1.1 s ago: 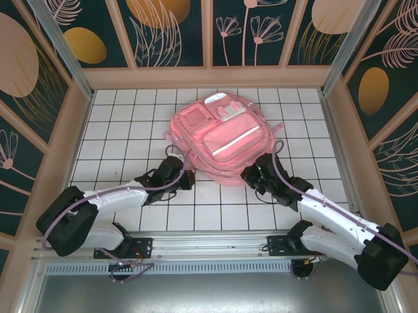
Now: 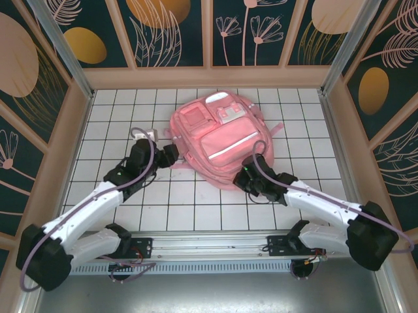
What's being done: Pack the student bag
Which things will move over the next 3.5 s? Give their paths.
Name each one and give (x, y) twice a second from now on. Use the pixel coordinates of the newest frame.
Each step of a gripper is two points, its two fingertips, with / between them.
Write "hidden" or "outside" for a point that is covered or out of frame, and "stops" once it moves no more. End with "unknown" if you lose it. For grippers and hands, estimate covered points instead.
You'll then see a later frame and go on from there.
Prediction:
pink backpack: (222, 139) (214, 145) stops
robot's left gripper: (159, 152)/(174, 148) (147, 143)/(167, 141) (145, 143)/(169, 140) (142, 126)/(168, 126) (103, 154)/(125, 145) (110, 148)/(133, 143) (113, 143)/(136, 140) (113, 143)/(136, 140)
robot's right gripper: (236, 180)/(237, 180) (192, 186)/(195, 187) (184, 185)/(193, 186) (219, 123)/(246, 118) (286, 133)/(310, 138) (286, 146)/(307, 151) (282, 140)/(304, 143) (282, 140)/(303, 142)

